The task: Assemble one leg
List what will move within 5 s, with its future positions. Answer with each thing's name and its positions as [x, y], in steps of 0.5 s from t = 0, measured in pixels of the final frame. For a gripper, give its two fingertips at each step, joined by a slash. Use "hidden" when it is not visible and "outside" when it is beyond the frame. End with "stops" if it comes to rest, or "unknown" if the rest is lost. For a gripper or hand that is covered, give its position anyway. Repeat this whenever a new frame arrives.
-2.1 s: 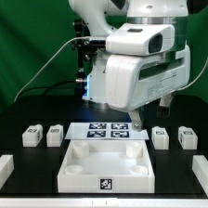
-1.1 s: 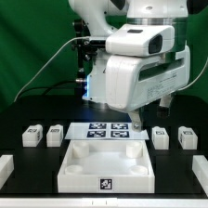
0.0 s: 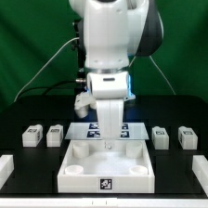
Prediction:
white square tabletop: [106, 166] [106, 166] [107, 168] [115, 170] [139, 177] [156, 180] [160, 180] stops
robot gripper: [109, 149]/[110, 135] [106, 158]/[106, 144] [106, 154]/[106, 149] [111, 155]/[111, 151] [131, 162]/[130, 157] [148, 166]/[146, 161] [152, 167]/[150, 160] [152, 165]/[153, 153] [153, 157]/[159, 144] [154, 150]/[165, 134] [168, 138]/[195, 126]

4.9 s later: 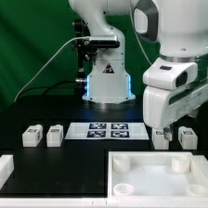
white table leg with tags: [188, 138] [188, 138] [188, 138] [188, 138] [188, 138] [189, 138] [190, 137] [190, 136] [188, 126] [185, 108] [186, 107]
robot gripper: [169, 139]/[192, 125] [166, 134]/[206, 128] [169, 132]/[206, 129] [171, 135]/[206, 132] [173, 137]/[206, 135] [176, 138]/[205, 137] [181, 138]/[199, 137] [181, 136]/[198, 135] [178, 125]/[197, 123] [175, 105]/[197, 99] [175, 100]/[198, 95]

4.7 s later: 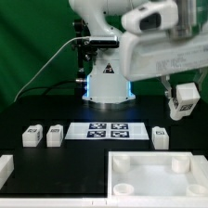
white table leg with tags: [184, 101] [188, 111] [192, 121] [195, 133] [197, 147] [199, 161] [200, 168] stops
robot gripper: [173, 96]/[196, 90] [176, 103]/[200, 98] [178, 110]/[203, 105] [181, 121]/[205, 117] [183, 136]/[206, 132] [185, 151]/[206, 147] [181, 158]/[206, 153] [176, 160]/[206, 153] [178, 156]/[206, 149] [180, 153]/[206, 145] [178, 162]/[206, 153]

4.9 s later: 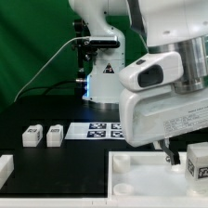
white table leg with tags: [200, 169] [199, 169] [199, 169] [196, 168] [193, 168] [195, 168] [195, 168] [195, 168] [197, 167] [199, 167] [199, 168]
robot gripper: [177, 162]/[206, 153] [183, 161]/[206, 154] [189, 160]/[206, 155] [185, 155]/[203, 156] [183, 150]/[200, 158] [187, 150]/[201, 160] [183, 149]/[206, 161] [174, 152]/[206, 155] [180, 151]/[206, 156] [185, 150]/[205, 158] [186, 148]/[206, 161]

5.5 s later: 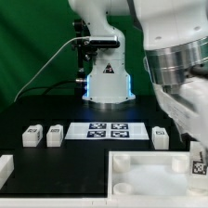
robot gripper: [187, 146]/[206, 164] [174, 150]/[206, 156] [183, 150]/[206, 156] [189, 149]/[202, 159] [194, 151]/[198, 162] [178, 150]/[206, 164] [171, 158]/[206, 160] [178, 157]/[203, 164] [186, 156]/[198, 167] [193, 155]/[197, 168] [179, 156]/[205, 168]

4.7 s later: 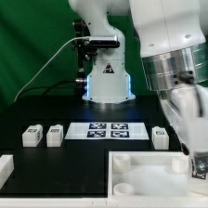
robot gripper: [187, 153]/[202, 171] [173, 158]/[206, 166] [184, 158]/[206, 162] [194, 155]/[206, 165] [199, 158]/[206, 171] [184, 161]/[206, 168] [174, 163]/[206, 166] [184, 162]/[206, 169] [202, 162]/[203, 173] [198, 159]/[206, 176] [188, 158]/[206, 175]

